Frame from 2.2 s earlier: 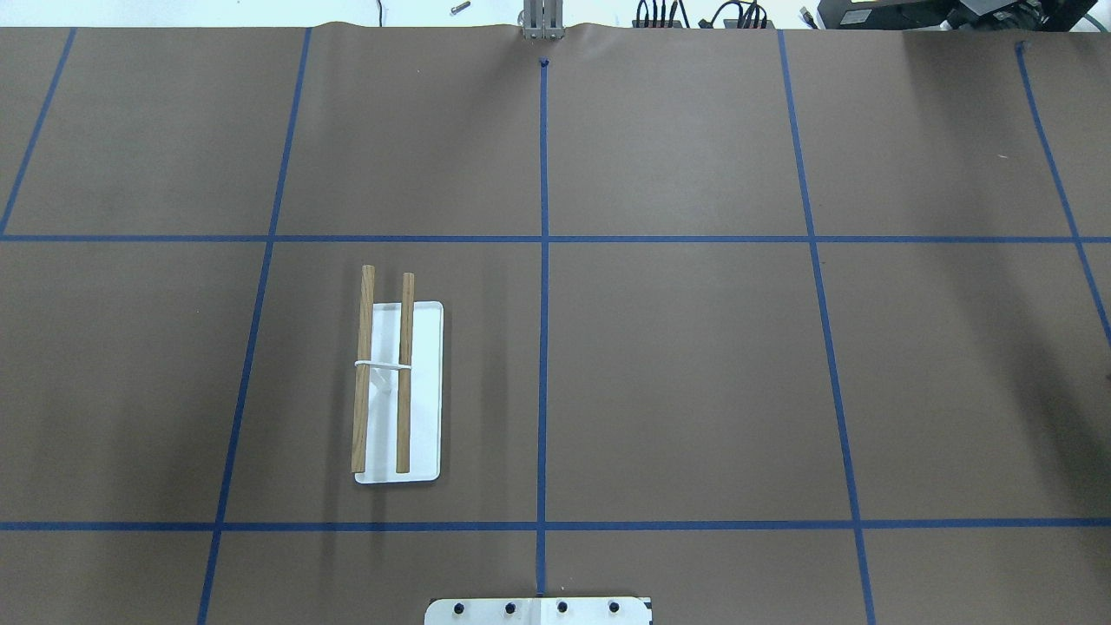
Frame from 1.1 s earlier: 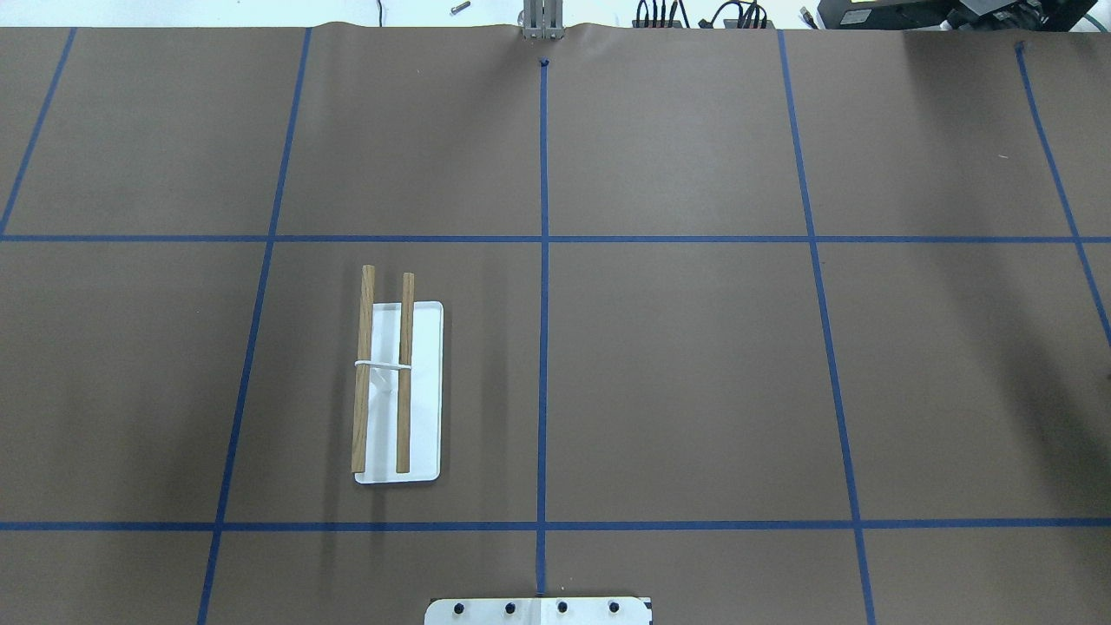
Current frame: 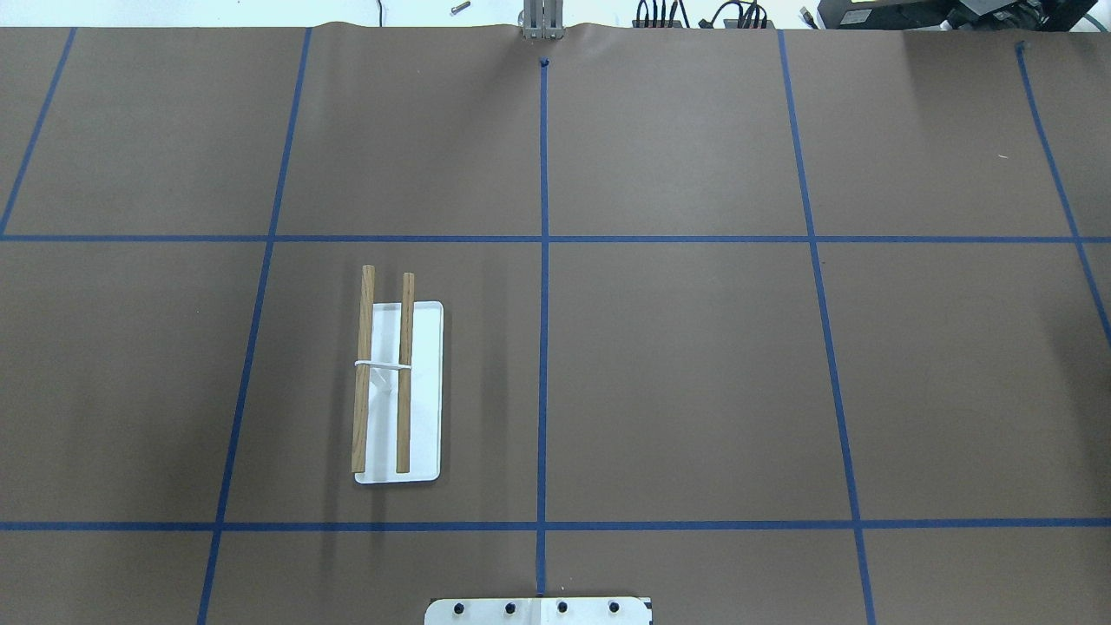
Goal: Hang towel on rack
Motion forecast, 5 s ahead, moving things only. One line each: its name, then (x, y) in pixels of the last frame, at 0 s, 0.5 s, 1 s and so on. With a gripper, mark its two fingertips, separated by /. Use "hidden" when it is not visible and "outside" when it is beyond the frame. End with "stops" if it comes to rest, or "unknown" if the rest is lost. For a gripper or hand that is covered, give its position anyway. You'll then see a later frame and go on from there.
blue and grey towel: hidden hidden hidden hidden hidden (1081, 240) (929, 240) (776, 240) (674, 249) (605, 265) (565, 262)
robot's left gripper: outside outside outside outside outside outside outside (46, 131)/(104, 133) (251, 160)/(312, 141) (378, 204)/(434, 166) (443, 227)/(492, 174)
robot's right gripper: outside outside outside outside outside outside (952, 161)/(955, 161) (776, 175)/(779, 175) (691, 188)/(694, 188) (612, 212)/(615, 212) (558, 216)/(561, 216)

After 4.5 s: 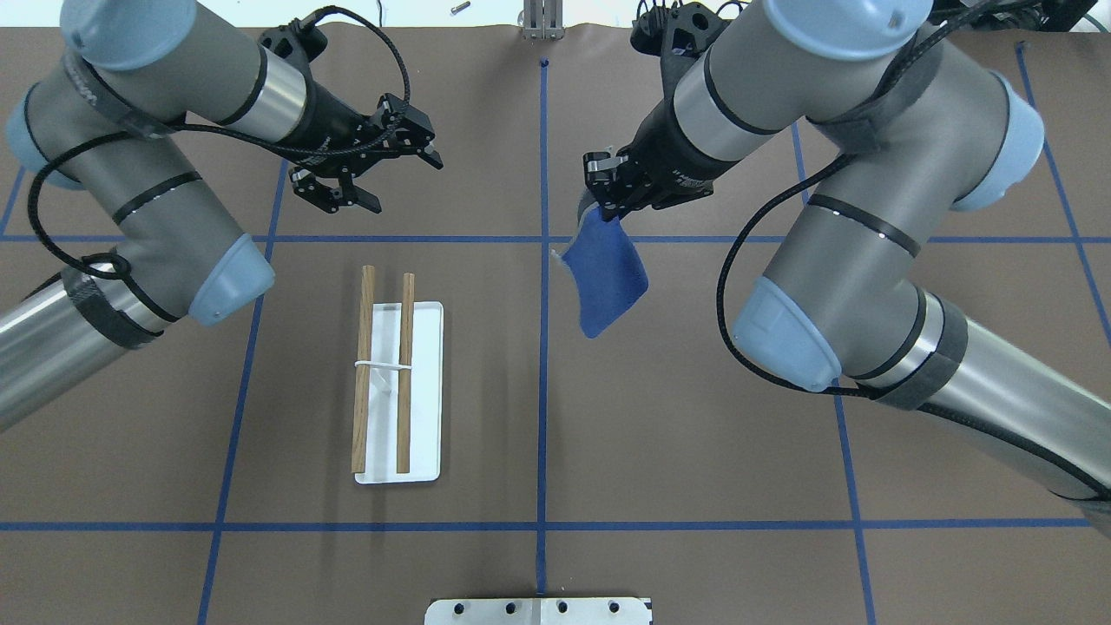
blue and grey towel: (602, 266) (563, 262) (549, 261) (550, 263) (550, 265) (547, 273) (544, 276) (545, 276) (547, 275) (524, 286) (503, 300)
robot's left gripper: (381, 205)/(438, 166) (445, 228)/(493, 175) (471, 261)/(516, 205) (488, 286)/(533, 229) (490, 283)/(535, 227) (493, 281)/(537, 225) (499, 278)/(534, 234) (504, 274)/(531, 242) (518, 259)/(519, 258) stops
robot's right gripper: (608, 213)/(611, 213) (556, 215)/(559, 216) (546, 201)/(549, 201) (546, 196)/(549, 196) (543, 212)/(546, 212) (540, 225)/(543, 225) (537, 223)/(540, 223) (537, 224)/(540, 224) (539, 224)/(542, 224) (526, 218)/(566, 219) (555, 207)/(634, 213)

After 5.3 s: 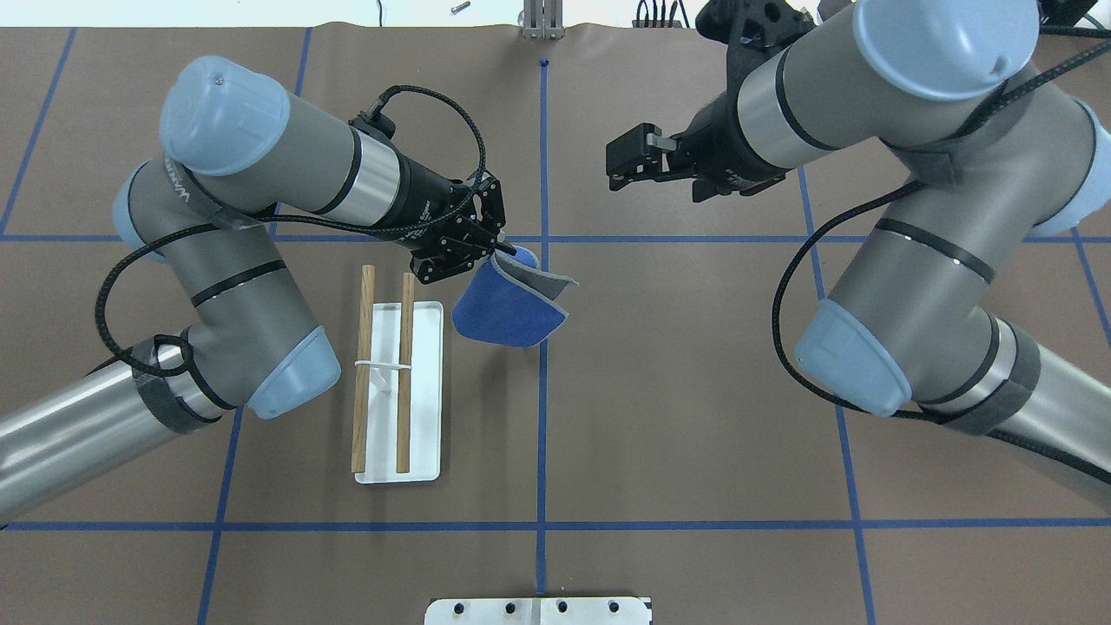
blue and grey towel: (510, 300) (486, 311) (438, 300) (396, 302) (381, 306) (378, 315) (401, 318) stops
robot's left gripper: (509, 253)/(510, 251) (479, 256)/(480, 255) (426, 246)/(427, 244) (355, 252)/(356, 250) (288, 264)/(289, 263) (289, 274)/(308, 246) (262, 257)/(307, 201) (158, 201)/(226, 180) outside/(50, 175) outside outside
robot's right gripper: (613, 183)/(688, 193) (688, 143)/(757, 155) (809, 132)/(873, 127) (936, 142)/(998, 123) (994, 156)/(1055, 133) (1005, 162)/(1065, 139) (1030, 164)/(1092, 144) outside outside stops

